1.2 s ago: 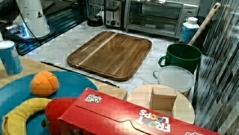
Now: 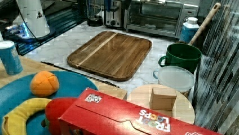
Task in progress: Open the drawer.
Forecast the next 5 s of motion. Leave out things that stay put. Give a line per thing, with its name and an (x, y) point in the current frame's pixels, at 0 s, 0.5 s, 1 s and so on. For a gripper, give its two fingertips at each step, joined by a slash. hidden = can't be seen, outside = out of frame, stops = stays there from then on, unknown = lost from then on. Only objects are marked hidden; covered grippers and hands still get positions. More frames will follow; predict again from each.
wooden drawer with black handle: (62, 92) (62, 92) (62, 92) (62, 92) (62, 92) (62, 92) (62, 92) (63, 91) (66, 89) (68, 86) (75, 80)
black robot gripper: (109, 11)/(126, 7) (100, 29)/(115, 23) (87, 50)/(104, 42) (80, 64)/(99, 55) (79, 71)/(99, 62) (79, 75)/(98, 66) (79, 79)/(98, 71) (82, 79)/(100, 72) (86, 76)/(105, 69) (91, 73)/(110, 67) (98, 67)/(116, 62)

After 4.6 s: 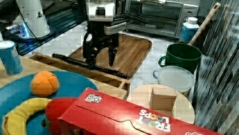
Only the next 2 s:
wooden drawer with black handle: (69, 86) (77, 78) (86, 70) (89, 67) (89, 67)
black robot gripper: (91, 73)/(111, 67) (99, 66)/(117, 61) (107, 58)/(124, 56) (111, 56)/(127, 53) (111, 56)/(127, 53)

